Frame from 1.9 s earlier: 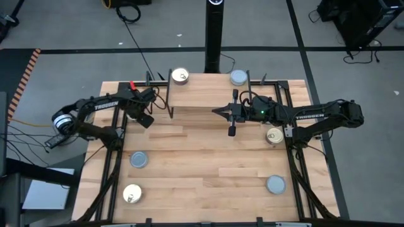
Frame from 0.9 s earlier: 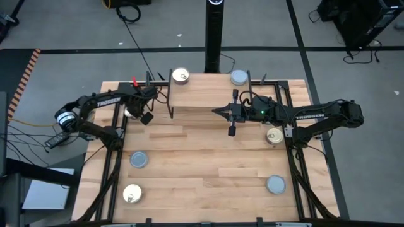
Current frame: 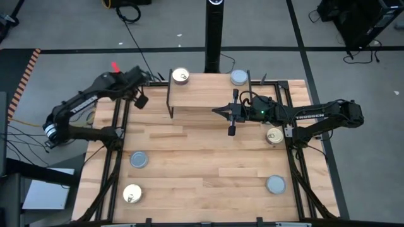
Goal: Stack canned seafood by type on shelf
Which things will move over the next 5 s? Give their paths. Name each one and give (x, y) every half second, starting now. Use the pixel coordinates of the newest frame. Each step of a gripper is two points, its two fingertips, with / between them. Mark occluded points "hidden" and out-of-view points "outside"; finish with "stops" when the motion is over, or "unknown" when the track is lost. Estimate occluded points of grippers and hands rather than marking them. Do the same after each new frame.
silver pull-tab can: hidden (147, 84) (166, 93) hidden hidden hidden hidden hidden hidden hidden (177, 94)
robot's left gripper: (132, 93)/(132, 93) (147, 87)/(147, 87) (173, 98)/(173, 98) (176, 98)/(176, 98) (177, 98)/(177, 98) (177, 98)/(177, 99) (177, 97)/(178, 98) (178, 95)/(180, 99) (183, 102)/(183, 102) (187, 102)/(187, 102) (194, 109)/(194, 109)
robot's right gripper: (212, 111)/(212, 110) (212, 111)/(212, 110) (212, 111)/(212, 110) (212, 111)/(212, 111) (212, 111)/(212, 110) (212, 111)/(212, 110) (212, 111)/(212, 110) (212, 111)/(212, 110) (212, 113)/(212, 112) (212, 113)/(212, 113) (209, 119)/(209, 118)

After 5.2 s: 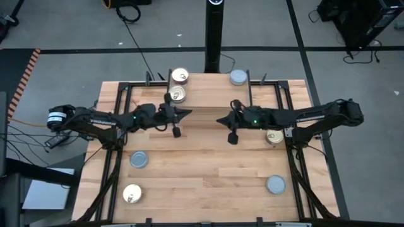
robot's left gripper: (192, 111)/(192, 111) (192, 117)/(192, 117) (193, 124)/(193, 124) (193, 124)/(193, 125) (193, 124)/(193, 125) (193, 125)/(193, 125) stops
robot's right gripper: (217, 121)/(217, 121) (237, 141)/(237, 140) (251, 167)/(252, 164) (268, 178)/(271, 168) (272, 190)/(279, 178) (267, 189)/(275, 176) (271, 191)/(277, 176) (274, 193)/(279, 177) (273, 194)/(276, 178) (277, 196)/(283, 180) (281, 197)/(286, 181)

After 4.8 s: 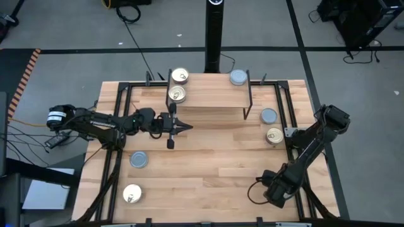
blue-grey topped can: (284, 189) (276, 183) (269, 178) (263, 170) (258, 166) (254, 166) (251, 166) (251, 166) (250, 166) (244, 162) (242, 160)
robot's left gripper: (193, 127)/(193, 127) (193, 128)/(193, 128) (193, 128)/(193, 128) (193, 128)/(193, 128) (193, 129)/(193, 129) (193, 129)/(193, 129) (192, 129)/(192, 130) (201, 137)/(201, 138) (220, 150)/(219, 150) (230, 151)/(230, 154) (229, 149)/(230, 154)
robot's right gripper: (279, 198)/(285, 182) (281, 195)/(286, 179) (259, 182)/(264, 166) (261, 171)/(266, 156) (259, 168)/(262, 158) (253, 162)/(254, 158) (262, 166)/(262, 164) (263, 174)/(263, 173) (259, 175)/(259, 175) (253, 168)/(253, 168) (248, 169)/(248, 169)

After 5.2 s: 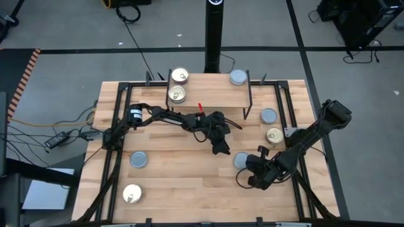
robot's left gripper: (229, 149)/(230, 154) (229, 150)/(230, 154) (230, 152)/(230, 156) (230, 153)/(231, 157) (230, 154)/(231, 157) (230, 154)/(230, 157) (229, 153)/(230, 156) (229, 152)/(229, 156) (230, 158)/(226, 164) (234, 159)/(229, 166) (233, 156)/(228, 163)
robot's right gripper: (248, 166)/(248, 166) (248, 169)/(249, 169) (249, 174)/(249, 169) (249, 174)/(249, 171) (247, 174)/(247, 170) (245, 175)/(245, 172) (244, 172)/(244, 172) (243, 168)/(243, 168) (243, 167)/(243, 167) (243, 167)/(243, 167) (246, 169)/(246, 166)

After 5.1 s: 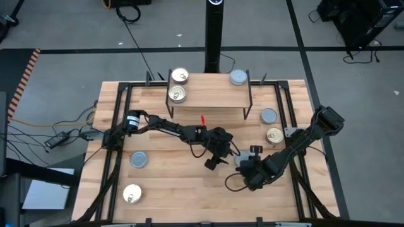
robot's left gripper: (233, 155)/(228, 162) (231, 152)/(230, 155) (232, 148)/(232, 153) (235, 149)/(236, 154) (235, 151)/(236, 156) (236, 151)/(236, 156) (237, 153)/(237, 156) (236, 156)/(235, 158) (236, 162)/(235, 164) (236, 159)/(235, 162) (236, 153)/(236, 153)
robot's right gripper: (248, 168)/(249, 163) (251, 166)/(251, 162) (249, 164)/(250, 161) (251, 162)/(251, 159) (253, 172)/(253, 170) (246, 165)/(246, 165) (244, 166)/(244, 165) (246, 164)/(246, 163) (243, 159)/(243, 159) (242, 159)/(243, 159) (247, 163)/(247, 162)

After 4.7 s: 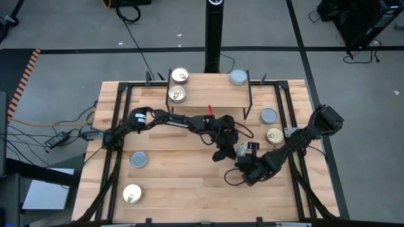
robot's left gripper: (236, 156)/(235, 159) (239, 147)/(239, 147) (228, 148)/(228, 149) (228, 150)/(228, 158) (229, 148)/(227, 156) (216, 143)/(215, 148) (212, 142)/(211, 148) stops
robot's right gripper: (243, 160)/(243, 160) (251, 164)/(251, 162) (249, 160)/(250, 156) (246, 158)/(246, 156) (247, 159)/(247, 149) (246, 156)/(241, 145) (243, 158)/(236, 148) (244, 158)/(238, 150) (239, 155)/(236, 149) (232, 115)/(235, 109) (227, 90)/(231, 87)

